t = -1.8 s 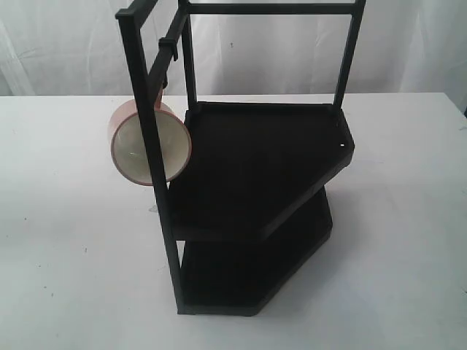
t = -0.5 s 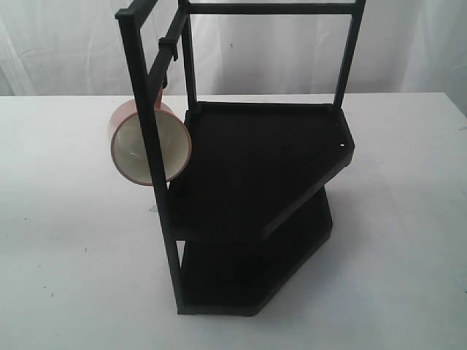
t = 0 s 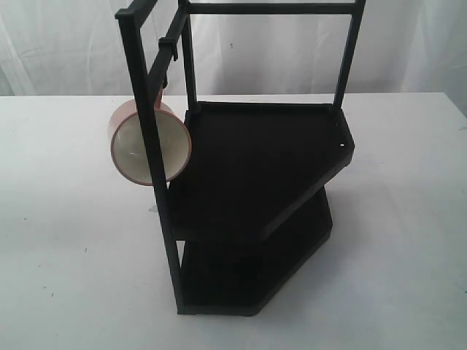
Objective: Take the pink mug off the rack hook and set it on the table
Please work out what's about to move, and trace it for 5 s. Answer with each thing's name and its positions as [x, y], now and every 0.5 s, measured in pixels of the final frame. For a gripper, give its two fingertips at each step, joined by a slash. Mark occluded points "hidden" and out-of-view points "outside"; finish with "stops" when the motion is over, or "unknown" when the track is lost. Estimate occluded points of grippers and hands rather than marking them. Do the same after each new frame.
pink mug: [148, 141] [148, 141] [148, 141] [148, 141] [147, 141] [144, 139] [142, 138] [140, 136] [129, 121] [105, 97] [97, 109]
black two-tier rack: [244, 168] [244, 168] [244, 168] [244, 168] [244, 168] [244, 168] [244, 168] [244, 168] [247, 168] [254, 170] [256, 170]
robot's left gripper: outside outside outside/[2, 190] [83, 139]/[120, 151] [95, 128]/[136, 142] [73, 107]/[118, 120] [90, 104]/[134, 117] [99, 109]/[141, 122] [115, 114]/[126, 117] [73, 57]/[86, 62] [40, 91]/[53, 97]

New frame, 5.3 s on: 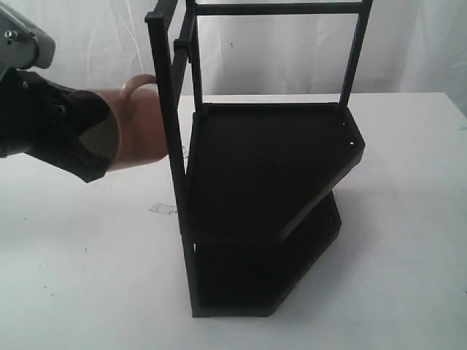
pink mug: [121, 127] [39, 75] [46, 71] [59, 84] [99, 181] [100, 241] [87, 239] [73, 226] [109, 205] [126, 205] [135, 210]
robot's left gripper: [95, 93]/[106, 100] outside/[1, 52] outside/[11, 56] [1, 45]/[16, 50] [80, 174]/[91, 178] [90, 202]/[100, 210] outside/[11, 215] [42, 211]/[52, 216] [96, 190]/[105, 195] [115, 192]/[123, 196] [122, 198]/[130, 202]

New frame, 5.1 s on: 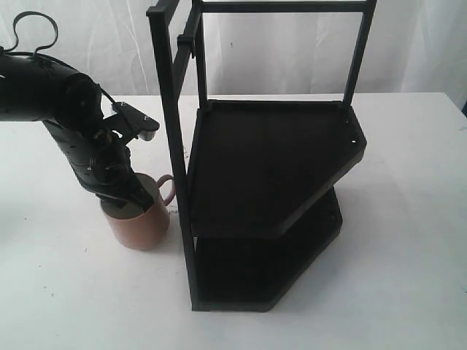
robot's left gripper: [122, 198]/[130, 203] [122, 199]/[131, 204] [115, 191]/[138, 203] [97, 142]/[124, 153] [73, 116]/[76, 117] outside/[3, 164] outside outside outside outside outside

